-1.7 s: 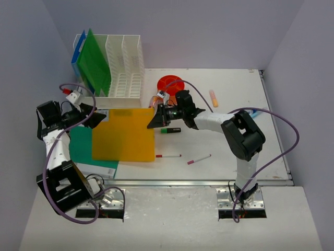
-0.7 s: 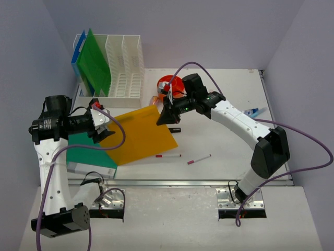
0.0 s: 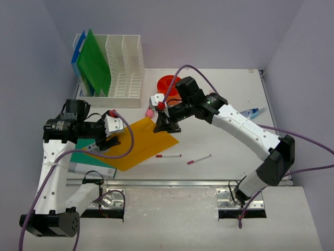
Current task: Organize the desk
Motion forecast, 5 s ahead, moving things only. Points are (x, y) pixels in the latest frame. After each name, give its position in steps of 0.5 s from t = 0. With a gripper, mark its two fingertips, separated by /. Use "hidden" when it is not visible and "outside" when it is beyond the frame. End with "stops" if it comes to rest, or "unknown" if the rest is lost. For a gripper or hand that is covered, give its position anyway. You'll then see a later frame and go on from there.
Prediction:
yellow folder: (131, 143) (131, 144) (123, 122) (110, 78) (97, 38) (98, 39) (102, 41) (106, 51) (109, 56) (113, 62) (114, 62)
robot's left gripper: (119, 128)/(121, 142) (124, 142)/(124, 143) (122, 139)/(122, 141) (103, 90)/(104, 91) (94, 46)/(96, 47) (97, 42)/(99, 42) (102, 47)/(103, 47) (108, 61)/(110, 60) (111, 65)/(112, 65) (114, 72)/(116, 71) (108, 65)/(119, 64)
robot's right gripper: (154, 132)/(154, 132) (152, 133)/(152, 133) (152, 138)/(151, 118) (175, 89)/(184, 79) (179, 96)/(188, 88) (180, 101)/(189, 94) (179, 102)/(188, 96) (179, 106)/(188, 101) (179, 111)/(187, 107) (179, 113)/(187, 109) (180, 116)/(188, 112)

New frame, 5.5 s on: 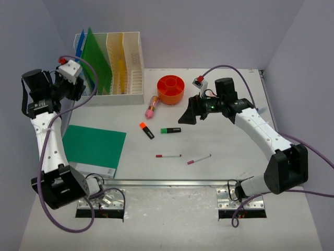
teal clip folder: (90, 151) (90, 151) (90, 151) (90, 151) (95, 153) (108, 157) (108, 157) (108, 157) (105, 157) stops
robot's left gripper: (76, 81)/(84, 87) (70, 132)/(78, 135) (54, 139)/(68, 143) (61, 146)/(74, 150) (68, 147)/(73, 149) (76, 149)/(76, 149) (78, 151)/(80, 152) (81, 152)/(83, 152) (84, 155)/(86, 155) (88, 157)/(89, 157) (93, 161)/(93, 161)
robot's right gripper: (178, 121)/(186, 116) (165, 135)/(173, 131) (162, 136)/(169, 133) (162, 136)/(169, 132) (163, 137)/(170, 133) (162, 148)/(167, 147) (145, 168)/(154, 167) (135, 173)/(144, 176) (125, 171)/(132, 174) (128, 170)/(130, 171) (130, 162)/(133, 164)

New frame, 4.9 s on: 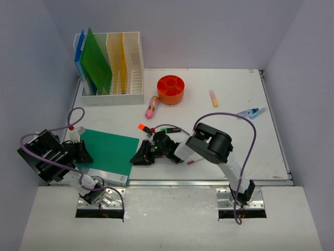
teal clip folder: (103, 157) (103, 157) (101, 155) (97, 150) (96, 149) (96, 149) (94, 149) (93, 148) (97, 139) (98, 134) (101, 130)
orange-capped black highlighter: (147, 130) (147, 130) (147, 130) (147, 130) (147, 130) (147, 130) (147, 130) (147, 130) (151, 126) stops
green-capped black highlighter: (171, 130) (171, 130) (171, 130) (171, 130) (171, 130) (171, 130) (170, 129) (172, 126) (180, 118) stops
robot's left gripper: (93, 161)/(93, 161) (92, 159)/(92, 159) (91, 157)/(91, 157) (91, 158)/(91, 158) (91, 158)/(91, 158) (92, 159)/(92, 159) (92, 160)/(92, 160) (91, 159)/(96, 160) (78, 134)/(86, 134) (78, 135)/(88, 136) (93, 143)/(101, 160)
robot's right gripper: (131, 162)/(133, 164) (128, 168)/(136, 171) (118, 180)/(124, 182) (123, 169)/(123, 169) (128, 161)/(132, 164) (118, 166)/(121, 169) (114, 165)/(117, 167) (115, 163)/(115, 163) (124, 144)/(124, 144) (123, 138)/(123, 138) (124, 133)/(124, 133)

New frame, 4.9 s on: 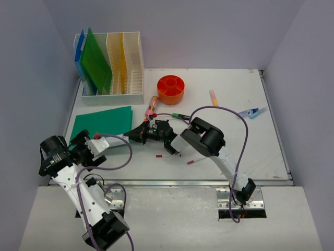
teal clip folder: (101, 130) (103, 129) (108, 129) (119, 122) (120, 127) (120, 127) (120, 127) (120, 127) (120, 126) (120, 122) (121, 117)
orange-capped black highlighter: (152, 125) (152, 125) (154, 125) hidden hidden (163, 124) (163, 124) (161, 123) stops
robot's left gripper: (91, 140)/(100, 156) (90, 142)/(97, 158) (92, 141)/(93, 144) (89, 126)/(89, 126) (90, 119)/(98, 134) (87, 135)/(97, 140) (86, 145)/(92, 145) (93, 143)/(95, 142) (93, 143)/(94, 144) (91, 135)/(91, 135) (91, 132)/(91, 132)
robot's right gripper: (124, 134)/(124, 134) (126, 133)/(126, 133) (129, 140)/(129, 140) (138, 126)/(139, 135) (147, 121)/(147, 127) (150, 132)/(155, 136) (151, 135)/(157, 139) (146, 136)/(146, 136) (142, 135)/(142, 135) (139, 133)/(145, 137) (144, 133)/(151, 133)

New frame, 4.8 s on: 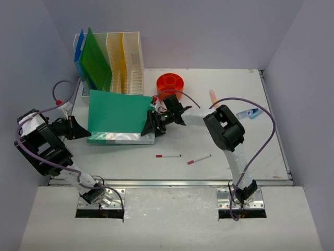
teal clip folder: (121, 118) (120, 115) (113, 116) (107, 116) (104, 115) (107, 114) (110, 118) (107, 119) (112, 92) (126, 64) (140, 48)
robot's left gripper: (91, 133)/(91, 133) (89, 134)/(89, 134) (87, 135)/(87, 135) (80, 124)/(80, 124) (79, 117)/(79, 117) (83, 115)/(83, 115) (87, 119)/(87, 119) (86, 123)/(90, 115) (58, 91)/(77, 91) (76, 75)/(86, 74) (114, 64)/(123, 63)
robot's right gripper: (141, 135)/(148, 138) (148, 132)/(156, 131) (155, 126)/(164, 123) (146, 120)/(150, 113) (109, 140)/(120, 122) (105, 147)/(117, 132) (129, 145)/(132, 139) (133, 136)/(134, 135) (138, 120)/(139, 119) (164, 91)/(165, 90) (165, 75)/(166, 74)

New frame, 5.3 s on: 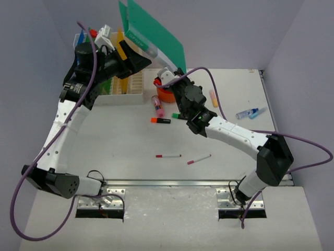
yellow folder: (122, 64) (122, 64) (122, 64) (121, 64) (120, 64) (119, 64) (118, 64) (116, 63) (114, 63) (112, 63) (110, 62)
teal clip folder: (153, 39) (156, 43) (156, 46) (146, 42) (137, 37) (127, 33) (117, 31) (107, 28) (109, 31) (119, 37) (128, 43)
robot's left gripper: (138, 65)/(148, 62) (152, 58)/(164, 56) (154, 56)/(164, 53) (159, 53)/(160, 53) (149, 60)/(151, 60) (126, 37)/(128, 38) (116, 39)/(117, 40) (94, 37)/(96, 37) (108, 25)/(110, 25) (119, 40)/(121, 40) (124, 50)/(125, 50)
robot's right gripper: (176, 69)/(177, 68) (179, 71)/(180, 71) (177, 74)/(178, 73) (171, 80)/(172, 79) (166, 94)/(182, 80) (204, 94)/(223, 86) (206, 96)/(226, 89) (206, 98)/(225, 91) (205, 101)/(224, 94) (205, 102)/(224, 95) (205, 105)/(223, 98)

